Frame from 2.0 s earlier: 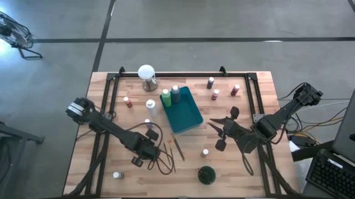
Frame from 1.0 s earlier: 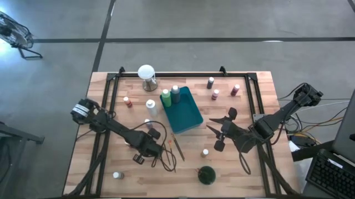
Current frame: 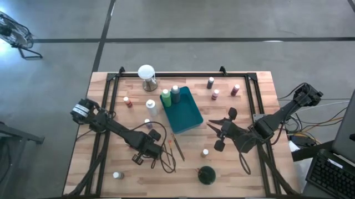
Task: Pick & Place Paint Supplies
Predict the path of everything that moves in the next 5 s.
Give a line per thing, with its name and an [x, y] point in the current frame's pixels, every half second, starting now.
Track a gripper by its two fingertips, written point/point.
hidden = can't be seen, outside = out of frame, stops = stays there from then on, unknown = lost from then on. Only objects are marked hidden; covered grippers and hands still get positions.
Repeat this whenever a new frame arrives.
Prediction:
thin dark paintbrush: [161, 159] [163, 152] [174, 149] [177, 145] [181, 139] [182, 141] [182, 139] [181, 138] [182, 138] [189, 143] [196, 148]
robot's left gripper: [151, 149]/[151, 149] [153, 139]/[153, 139] [162, 129]/[162, 129] [168, 131]/[168, 131] [173, 124]/[173, 124] [174, 125]/[174, 125] [174, 125]/[174, 125] [174, 125]/[174, 125] [176, 127]/[175, 127] [173, 121]/[171, 123] [163, 117]/[165, 123]
robot's right gripper: [207, 124]/[208, 121] [207, 125]/[208, 121] [199, 132]/[200, 127] [197, 141]/[194, 134] [186, 137]/[185, 132] [183, 138]/[181, 132] [179, 138]/[177, 132] [176, 135]/[175, 131] [176, 133]/[176, 133] [180, 136]/[180, 136] [191, 139]/[191, 139]

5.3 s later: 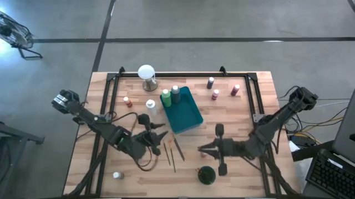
thin dark paintbrush: [200, 150] [202, 162] [203, 171] stops
robot's left gripper: [166, 123]/[168, 130] [172, 125]/[173, 133] [173, 124]/[174, 131] [173, 123]/[174, 130] [173, 122]/[174, 130] [173, 122]/[174, 130] [173, 122]/[174, 130] [173, 124]/[174, 131] [167, 134]/[167, 141] stops
robot's right gripper: [198, 149]/[198, 149] [203, 168]/[203, 167] [204, 169]/[204, 169] [203, 171]/[203, 171] [204, 171]/[204, 171] [202, 172]/[202, 172] [203, 174]/[204, 168] [206, 141]/[208, 136] [202, 121]/[203, 119] stops

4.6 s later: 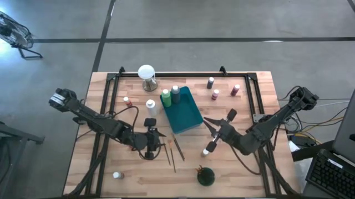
robot's left gripper: [166, 136]/[166, 144] [166, 136]/[166, 144] [163, 136]/[163, 143] [160, 136]/[159, 143] [171, 143]/[168, 149] [170, 142]/[167, 148] [167, 140]/[163, 146] [168, 136]/[164, 141] [172, 139]/[167, 143] [171, 141]/[167, 144] [172, 140]/[171, 141]
robot's right gripper: [203, 119]/[204, 118] [203, 120]/[204, 118] [200, 122]/[201, 121] [202, 120]/[204, 117] [203, 119]/[204, 116] [203, 118]/[204, 116] [202, 120]/[204, 116] [202, 115]/[204, 110] stops

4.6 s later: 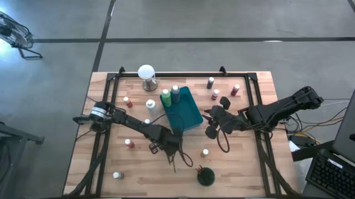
orange-bristled paintbrush: [172, 156] [173, 156] [174, 155] [175, 154] [176, 152] [178, 146] [180, 144] [181, 147] [183, 147] [182, 146] [179, 144]
robot's left gripper: [171, 141]/[167, 144] [172, 140]/[171, 141] [170, 141]/[170, 141] [171, 140]/[171, 140] [171, 140]/[171, 140] [172, 133]/[172, 133] [174, 130]/[174, 130] [176, 132]/[176, 132] stops
robot's right gripper: [202, 115]/[204, 111] [202, 115]/[204, 112] [203, 116]/[204, 112] [202, 117]/[205, 112] [202, 116]/[204, 112] [207, 117]/[209, 113] [201, 128]/[200, 124] [189, 138]/[188, 133] [182, 141]/[181, 136] [178, 142]/[177, 138] [176, 140]/[176, 140]

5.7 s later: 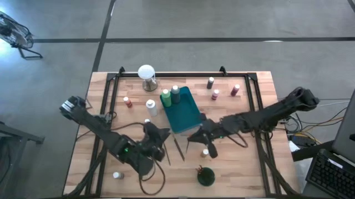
orange-bristled paintbrush: [188, 142] [200, 149] [201, 157] [202, 165] [205, 171] [204, 172] [203, 174] stops
robot's left gripper: [170, 127]/[170, 132] [162, 131]/[163, 136] [157, 144]/[156, 150] [154, 141]/[152, 147] [154, 140]/[152, 147] [154, 139]/[152, 146] [154, 139]/[153, 145] [154, 138]/[153, 145] [154, 138]/[153, 145] [154, 138]/[153, 144] [156, 141]/[155, 147]
robot's right gripper: [188, 140]/[188, 140] [199, 148]/[199, 148] [195, 159]/[195, 159] [200, 163]/[200, 162] [206, 169]/[206, 169] [205, 172]/[205, 171] [203, 174]/[203, 174] [204, 174]/[204, 174] [203, 176]/[204, 172] [208, 176]/[208, 170] [211, 164]/[211, 161]

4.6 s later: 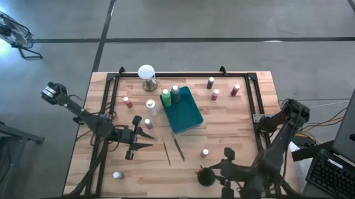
robot's left gripper: [154, 138]/[153, 145] [157, 142]/[156, 148] [162, 147]/[161, 152] [159, 139]/[157, 144] [169, 139]/[165, 143] [181, 142]/[178, 144] [180, 138]/[177, 141] [176, 140]/[173, 143] [175, 144]/[171, 147] [174, 134]/[171, 138] [162, 137]/[162, 142]
robot's right gripper: [208, 174]/[209, 168] [211, 161]/[212, 159] [214, 146]/[214, 144] [211, 143]/[212, 138] [211, 144]/[213, 137] stops

